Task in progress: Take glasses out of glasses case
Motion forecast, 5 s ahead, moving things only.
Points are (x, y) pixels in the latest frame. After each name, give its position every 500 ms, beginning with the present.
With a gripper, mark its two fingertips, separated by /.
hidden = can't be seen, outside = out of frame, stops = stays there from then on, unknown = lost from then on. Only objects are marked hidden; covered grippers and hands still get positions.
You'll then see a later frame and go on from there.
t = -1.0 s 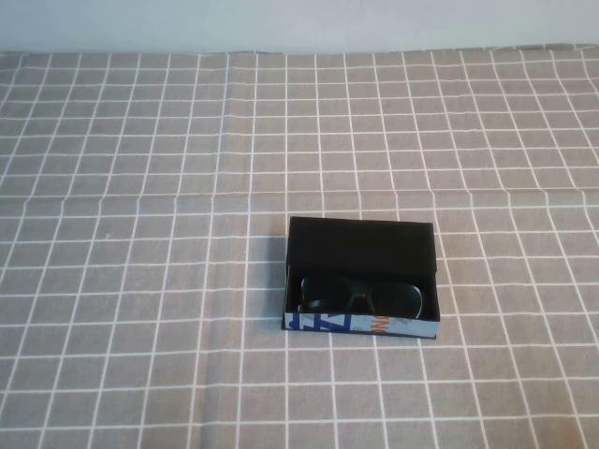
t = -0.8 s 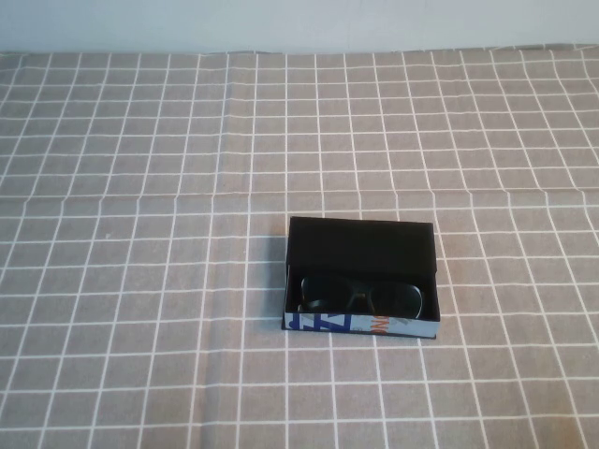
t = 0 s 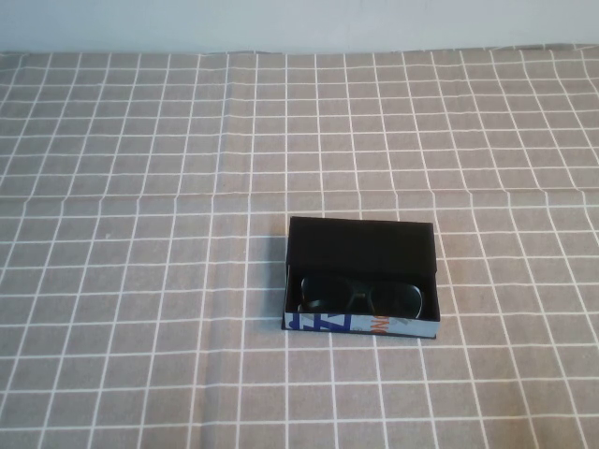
black-framed glasses: (361, 298) (361, 298) (361, 298) (361, 298) (362, 303) (364, 308) (364, 307) (378, 278) (457, 230) (538, 330) (519, 336)
robot's right gripper: outside outside outside (552, 234)/(552, 234) (389, 257)/(390, 256) (363, 312)/(367, 283) (362, 309)/(367, 283) (356, 280)/(357, 279) (477, 208)/(479, 207) (530, 320)/(532, 320) (499, 328)/(531, 326)

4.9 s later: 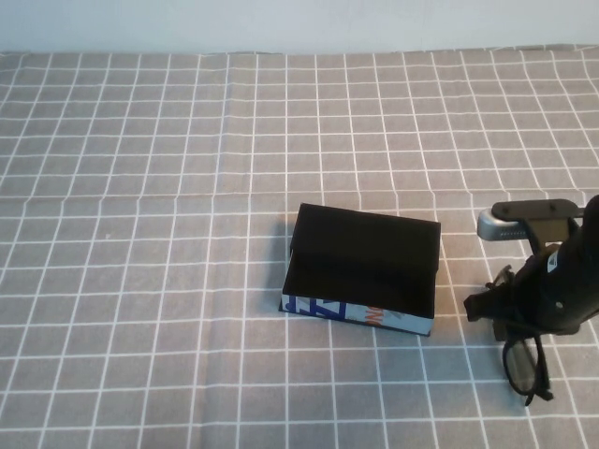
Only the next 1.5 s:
robot's right gripper: (504, 332)/(523, 331) (585, 210)/outside outside outside

